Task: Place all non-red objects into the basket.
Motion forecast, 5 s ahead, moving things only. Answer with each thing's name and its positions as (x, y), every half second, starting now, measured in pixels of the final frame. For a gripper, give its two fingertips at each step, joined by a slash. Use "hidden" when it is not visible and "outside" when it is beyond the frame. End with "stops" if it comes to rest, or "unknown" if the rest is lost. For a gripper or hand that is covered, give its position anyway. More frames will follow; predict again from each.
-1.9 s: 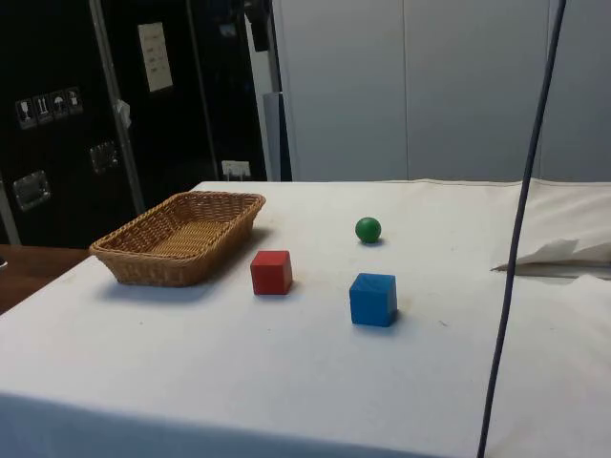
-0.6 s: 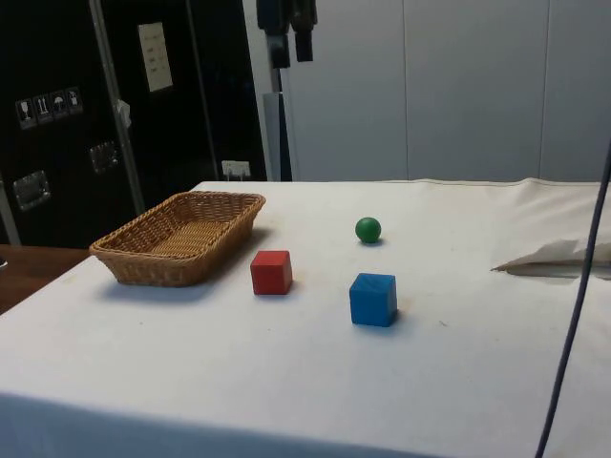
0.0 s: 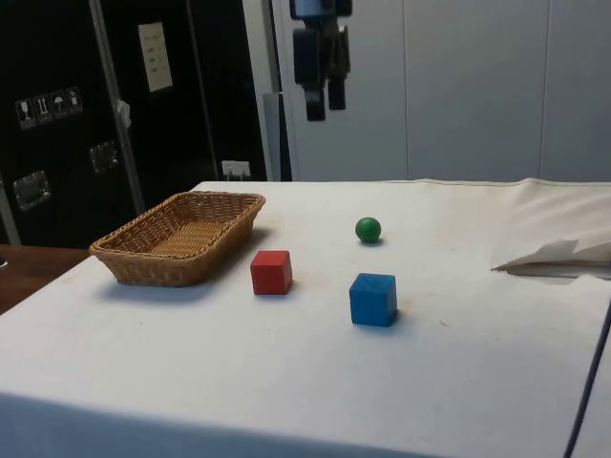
robot gripper: (316, 118)/(337, 107) (344, 167)/(364, 151) (362, 204)/(382, 184) (363, 246)/(382, 221) (366, 260)/(383, 233) (369, 283)/(386, 252) (369, 287)/(387, 262) (373, 281)/(392, 255) (369, 281)/(389, 252) (364, 289)/(381, 259) (364, 300)/(378, 268)

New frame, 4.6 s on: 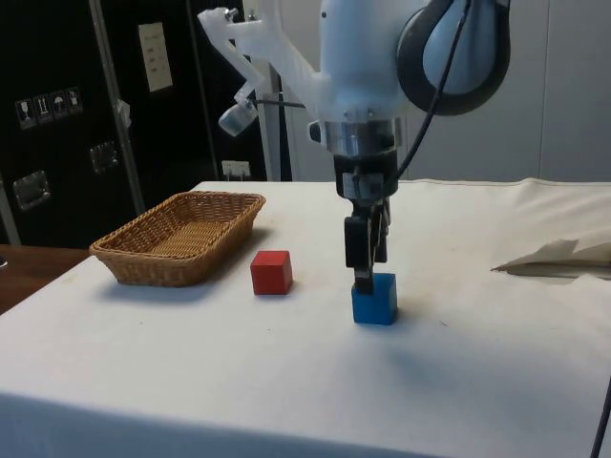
blue cube: (374, 299) (374, 299) (374, 299) (374, 299) (368, 270) (359, 235) (337, 202) (305, 189) (270, 188) (238, 186) (219, 187)
robot gripper: (364, 291)/(379, 260) (365, 302)/(378, 270) (366, 314)/(377, 281) (368, 315)/(377, 288) (361, 286)/(371, 260) (350, 250)/(363, 227) (327, 216)/(342, 195) (294, 202)/(310, 183) (258, 201)/(276, 182) (226, 198)/(246, 181) (207, 198)/(227, 182)

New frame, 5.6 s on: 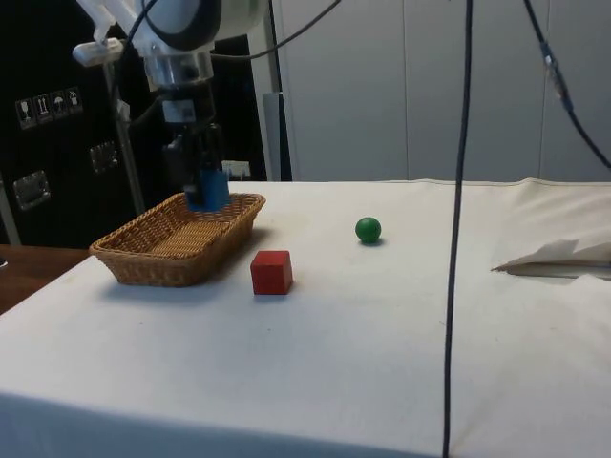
blue cube: (206, 191) (186, 209) (176, 230) (172, 242) stops
robot gripper: (195, 201)/(214, 185) (173, 220)/(192, 203) (163, 237)/(184, 216) (161, 242)/(184, 218) (166, 230)/(192, 207) (172, 217)/(200, 197) (191, 203)/(218, 185) (213, 189)/(239, 173) (238, 178)/(262, 164) (272, 182)/(292, 168) (307, 186)/(323, 171)

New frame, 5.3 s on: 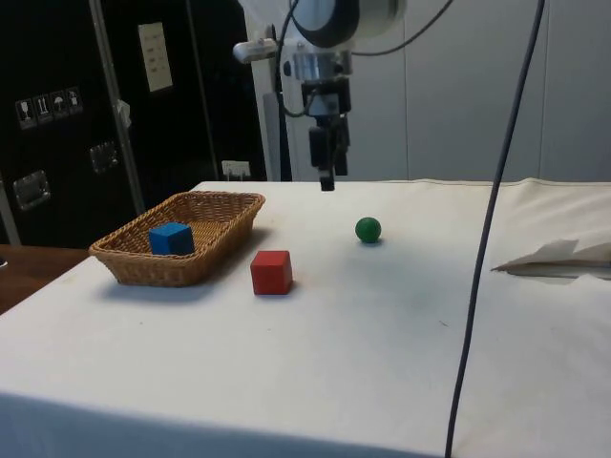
green ball: (368, 230) (368, 230) (368, 230) (368, 230) (368, 230) (368, 229) (358, 211) (339, 190) (315, 178) (291, 169) (262, 167)
robot gripper: (327, 189)/(341, 174) (341, 201)/(354, 185) (355, 214)/(367, 196) (364, 224)/(374, 207) (363, 231)/(372, 218) (362, 234)/(371, 224) (353, 216)/(362, 206) (334, 195)/(343, 185) (310, 183)/(319, 174) (285, 173)/(294, 164) (257, 171)/(267, 162)

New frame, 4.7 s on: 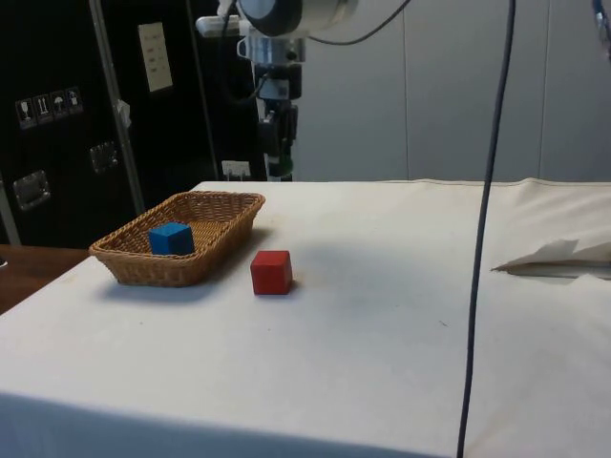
green ball: (281, 165) (251, 171) (224, 188) (221, 207) (218, 227) stops
robot gripper: (275, 169)/(284, 160) (246, 175)/(255, 167) (219, 192)/(229, 183) (216, 209)/(230, 195) (214, 226)/(232, 207) (216, 218)/(234, 200) (220, 191)/(240, 177) (236, 165)/(256, 154) (245, 152)/(264, 143) (255, 158)/(272, 147) (258, 165)/(278, 151)

